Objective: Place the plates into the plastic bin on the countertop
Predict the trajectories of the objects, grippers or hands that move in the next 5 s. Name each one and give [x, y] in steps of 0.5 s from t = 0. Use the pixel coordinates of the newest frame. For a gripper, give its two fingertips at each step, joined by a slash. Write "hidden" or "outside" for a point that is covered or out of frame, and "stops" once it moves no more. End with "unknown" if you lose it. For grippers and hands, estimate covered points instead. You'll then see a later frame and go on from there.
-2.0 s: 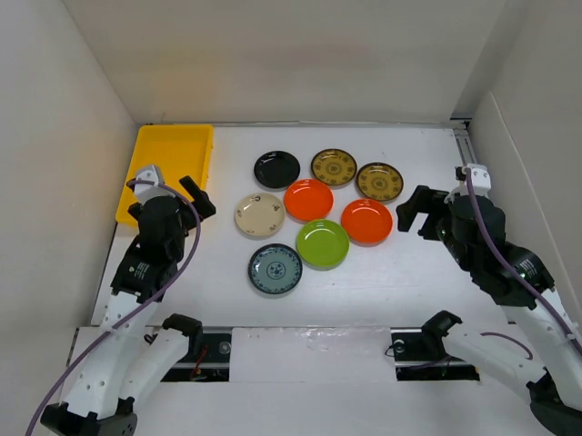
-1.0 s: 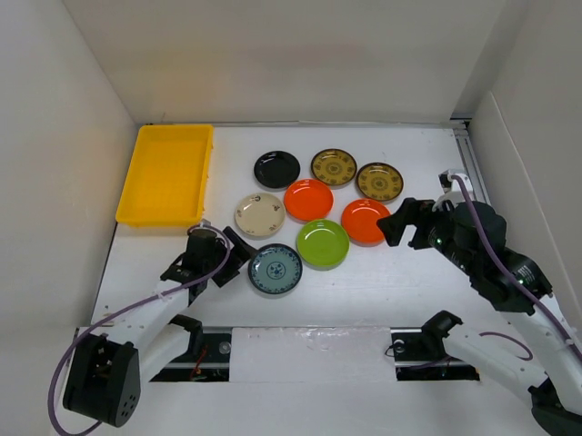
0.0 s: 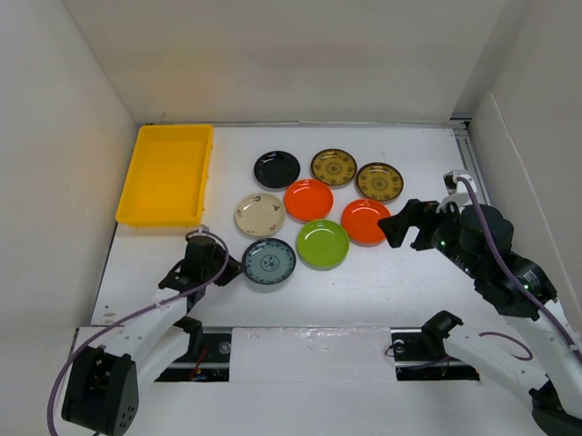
blue patterned plate: [269, 261] [262, 225] [206, 151] [184, 143] [182, 157] [182, 163] stops
cream plate: [259, 214] [259, 214] [259, 214] [259, 214] [259, 214] [260, 214] [261, 212] [262, 208] [260, 201] [186, 151] [182, 153]
robot's left gripper: [243, 267]/[244, 266] [236, 236]/[237, 235] [187, 161]/[187, 160] [162, 152]/[162, 151] [161, 160]/[174, 132] [248, 227]/[274, 210] [247, 240]/[267, 220] [258, 226]/[259, 225] [244, 207]/[245, 206] [170, 162]/[171, 161] [166, 163]/[167, 162]
robot's right gripper: [380, 220]/[411, 217] [380, 220]/[411, 217] [374, 217]/[405, 214] [365, 222]/[393, 216] [363, 221]/[391, 215] [353, 216]/[381, 211] [352, 218]/[379, 212] [358, 219]/[385, 212] stops

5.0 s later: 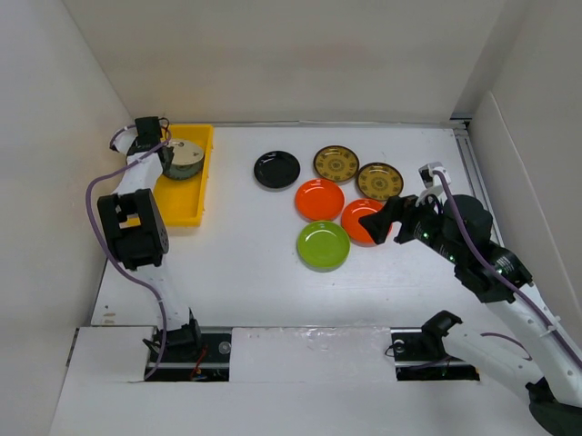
green plate: [323, 244] [323, 244] [323, 244] [323, 244] [322, 245] [296, 233] [189, 157] [177, 161] [181, 161] stops
robot's left gripper: [167, 162]/[167, 161] [161, 180]/[169, 156] [206, 162]/[227, 138] [280, 244]/[307, 238] [299, 241]/[305, 240] [284, 229]/[286, 228] [166, 162]/[166, 161] [156, 170]/[160, 162] [199, 156]/[219, 133] [280, 222]/[304, 209] [300, 202]/[309, 195]
robot's right gripper: [361, 218]/[388, 210] [358, 219]/[385, 211] [359, 217]/[387, 210] [369, 214]/[398, 206] [369, 215]/[397, 207] [369, 215]/[397, 207] [354, 211]/[381, 203] [347, 213]/[372, 205] [349, 210]/[376, 203] [364, 207]/[392, 200] [364, 209]/[392, 202]

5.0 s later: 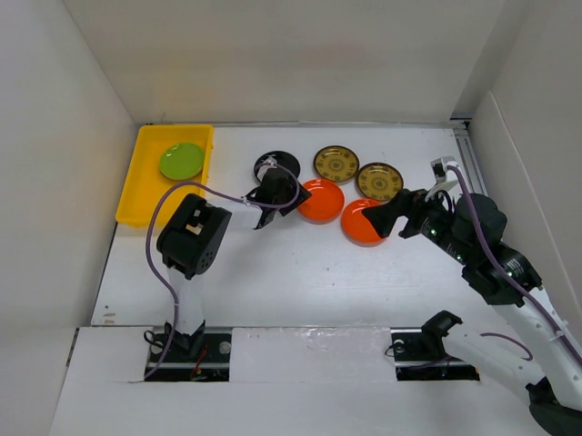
orange plate: [319, 200] [317, 199] [193, 151] [179, 159] stops
black plate: [276, 170] [276, 170] [276, 170] [276, 170] [276, 170] [277, 170] [272, 166] [246, 151] [160, 146] [178, 159] [181, 157]
robot's left gripper: [299, 202]/[309, 195] [296, 199]/[297, 198] [170, 150]/[170, 149] [162, 171]/[165, 163] [214, 158]/[233, 135] [252, 186]/[272, 168] [262, 177]/[264, 175] [225, 157]/[226, 156] [145, 162]/[145, 160] [153, 168]/[159, 150] [247, 149]/[270, 132]
robot's right gripper: [364, 209]/[392, 202] [365, 211]/[393, 204] [366, 212]/[393, 204] [366, 213]/[393, 205] [359, 212]/[386, 204] [362, 213]/[389, 204] [363, 213]/[390, 204] [364, 212]/[391, 204] [370, 214]/[397, 205] [368, 215]/[395, 206] [380, 204]/[410, 198]

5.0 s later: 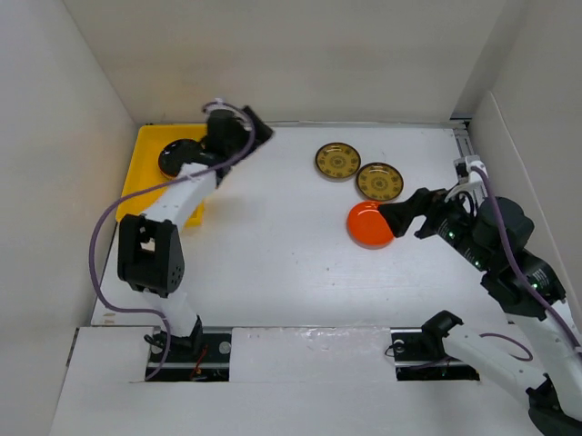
orange plate: [373, 223] [373, 223] [375, 224] [321, 180] [200, 151] [180, 155] hidden [180, 157] stops
yellow patterned plate with brown rim: [379, 182] [379, 182] [379, 182] [379, 182] [379, 182] [379, 182] [379, 182] [379, 182] [380, 182] [380, 183] [366, 179]
robot's left gripper: [247, 149]/[270, 132] [334, 214]/[358, 211] [354, 217]/[355, 216] [292, 168]/[293, 167] [160, 150]/[161, 149] [152, 162]/[164, 136] [243, 145]/[268, 129] [282, 180]/[309, 172] [279, 185]/[307, 178] [283, 189]/[310, 182] [311, 188]/[335, 183]
robot's right gripper: [380, 204]/[410, 198] [397, 207]/[427, 201] [397, 209]/[427, 202] [386, 211]/[415, 204] [374, 210]/[402, 203] [370, 202]/[399, 199] [393, 194]/[414, 211] [403, 183]/[413, 194] [401, 189]/[404, 192] [405, 198]/[405, 198] [384, 184]/[384, 184]

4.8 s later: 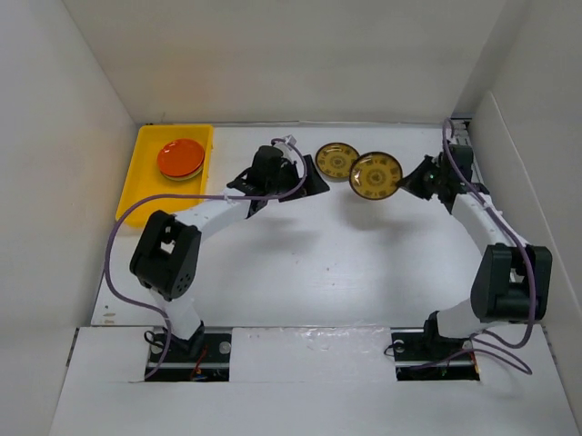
yellow patterned plate with brown rim: [376, 175] [350, 184] [301, 165] [206, 146] [174, 151] [179, 156] stops
yellow patterned plate with brown rim: [337, 161] [337, 161] [337, 161] [337, 161] [337, 161] [337, 161] [336, 164] [328, 176] [308, 196] [290, 191] [233, 152]
robot's left gripper: [305, 192]/[329, 187] [317, 185]/[332, 182] [301, 172]/[302, 171] [151, 144]/[152, 142] [150, 162]/[156, 147] [150, 144]/[166, 118] [169, 155]/[192, 134] [260, 185]/[285, 175] [270, 190]/[293, 181] [285, 184]/[287, 184] [217, 151]/[218, 150]
robot's right gripper: [399, 184]/[399, 184] [369, 190]/[369, 190] [361, 185]/[376, 193] [363, 194]/[378, 202] [359, 194]/[374, 202] [352, 179]/[367, 189] [352, 168]/[354, 170] [350, 183]/[350, 183] [333, 198]/[333, 198] [323, 197]/[323, 197] [334, 199]/[345, 205]

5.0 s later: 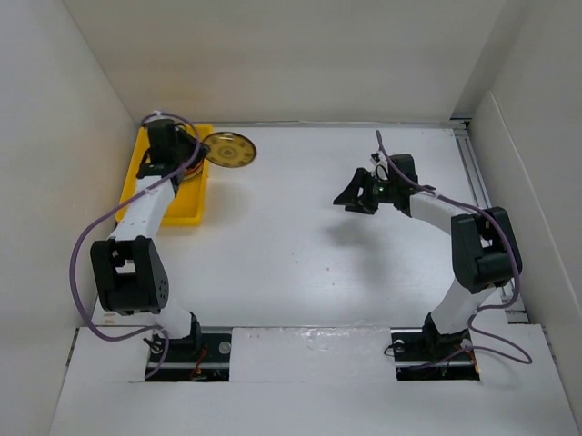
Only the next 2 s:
yellow patterned plate with brown rim: [228, 149] [174, 144] [177, 155] stops
robot's left gripper: [207, 148]/[208, 147] [153, 148]/[154, 147] [144, 150]/[158, 123] [157, 158]/[182, 135] [160, 225]/[190, 211]
robot's right gripper: [334, 202]/[345, 208] [329, 207]/[341, 210] [332, 206]/[346, 207] [351, 202]/[380, 197] [407, 209]/[443, 206]

